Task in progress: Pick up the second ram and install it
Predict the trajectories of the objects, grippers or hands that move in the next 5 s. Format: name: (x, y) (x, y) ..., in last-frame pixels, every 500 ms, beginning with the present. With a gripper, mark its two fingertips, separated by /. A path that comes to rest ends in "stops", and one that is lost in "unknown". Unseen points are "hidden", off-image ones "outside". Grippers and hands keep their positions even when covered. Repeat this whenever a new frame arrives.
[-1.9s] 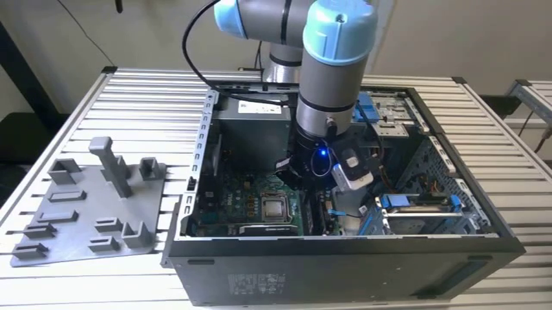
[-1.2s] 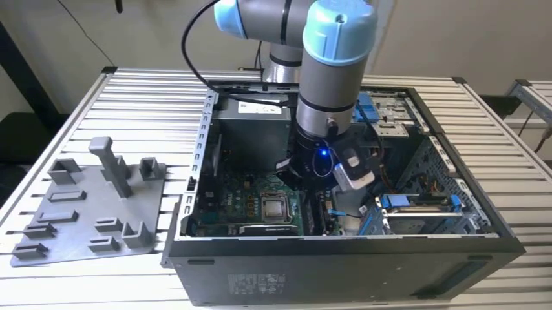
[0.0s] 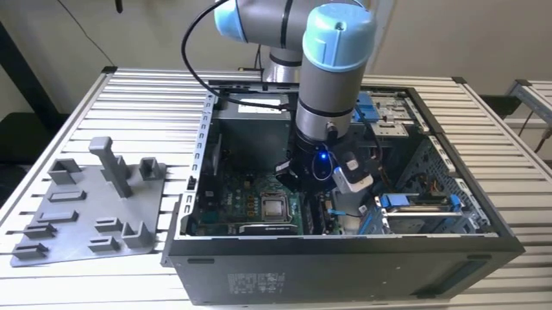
gripper: (309, 201)/(307, 201) (309, 201)/(307, 201) (312, 200)/(305, 200) (313, 192)/(307, 193) (315, 187)/(308, 188) stops

